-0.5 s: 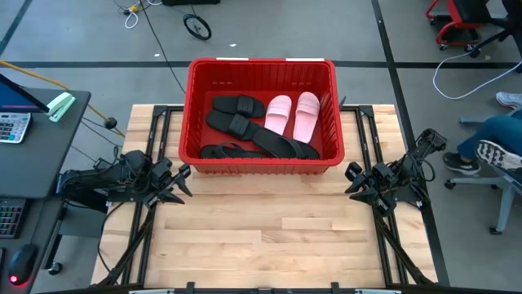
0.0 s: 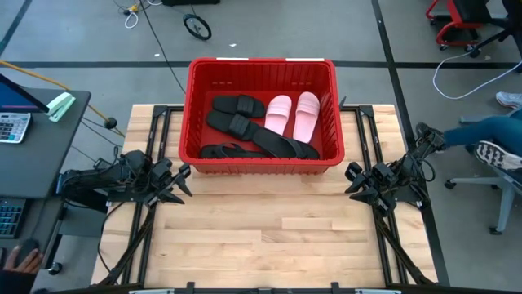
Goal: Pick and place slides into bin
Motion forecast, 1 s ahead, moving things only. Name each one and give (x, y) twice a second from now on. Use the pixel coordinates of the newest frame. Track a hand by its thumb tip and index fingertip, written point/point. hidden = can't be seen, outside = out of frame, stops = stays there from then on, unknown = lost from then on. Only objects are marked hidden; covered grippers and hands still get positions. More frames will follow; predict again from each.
human hand: (18, 247)/(37, 250) (16, 256)/(35, 261) (18, 256)/(36, 262)

